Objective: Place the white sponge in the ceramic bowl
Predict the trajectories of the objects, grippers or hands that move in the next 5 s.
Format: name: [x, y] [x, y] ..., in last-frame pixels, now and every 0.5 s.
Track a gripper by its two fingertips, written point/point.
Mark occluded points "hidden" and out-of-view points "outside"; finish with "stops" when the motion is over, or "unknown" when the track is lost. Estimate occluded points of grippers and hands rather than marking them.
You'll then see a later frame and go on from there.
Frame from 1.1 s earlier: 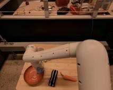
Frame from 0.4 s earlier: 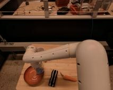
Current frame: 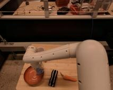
blue and white sponge: [40, 71] [40, 72] [40, 72] [40, 72] [40, 73] [39, 73] [39, 73] [39, 74] stops
robot's right gripper: [40, 69]/[39, 69] [40, 69]/[39, 70] [39, 70]/[39, 70] [39, 70]/[38, 70] [39, 71]/[38, 71] [39, 71]/[38, 71] [39, 71]/[38, 72] [39, 72]/[38, 72] [39, 72]/[38, 72] [39, 72]/[37, 72] [40, 72]/[36, 73]

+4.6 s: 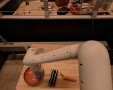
robot's right gripper: [39, 72]/[37, 72] [40, 72]/[36, 73] [40, 72]/[36, 73] [41, 72]/[35, 74] [41, 72]/[34, 74] [42, 72]/[34, 74] [41, 73]/[34, 74] [38, 73]/[36, 73] [41, 73]/[33, 74] [43, 72]/[32, 75] [39, 73]/[35, 74]

